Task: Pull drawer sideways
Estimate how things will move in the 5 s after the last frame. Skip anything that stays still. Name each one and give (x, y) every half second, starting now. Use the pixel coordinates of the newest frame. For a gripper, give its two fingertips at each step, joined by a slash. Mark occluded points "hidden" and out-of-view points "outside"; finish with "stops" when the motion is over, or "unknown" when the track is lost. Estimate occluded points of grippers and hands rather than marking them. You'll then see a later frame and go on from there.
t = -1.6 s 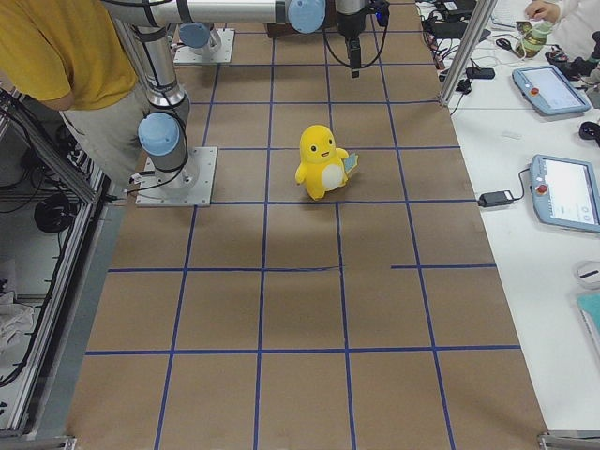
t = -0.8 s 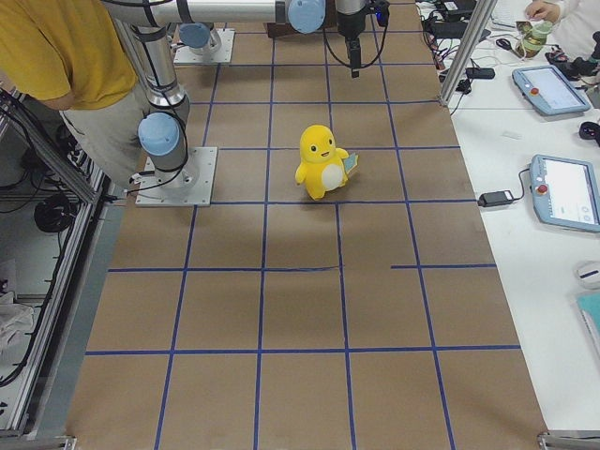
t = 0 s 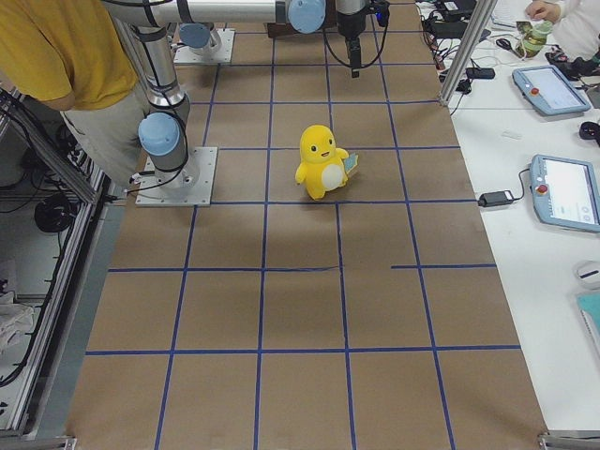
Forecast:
robot's left gripper: outside outside/(308, 17) outside/(303, 15) outside/(308, 6) outside/(310, 7) outside/(308, 2) stops

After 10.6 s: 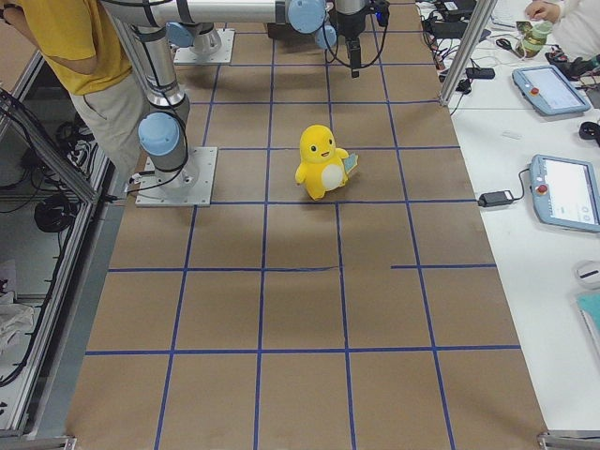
robot's left gripper: (315, 3)/(312, 9) (315, 3)/(313, 9) (316, 4)/(313, 10) (316, 6)/(313, 12) (317, 8)/(314, 14) (319, 5)/(315, 14) outside/(314, 13) outside/(316, 13) outside/(314, 3) outside outside

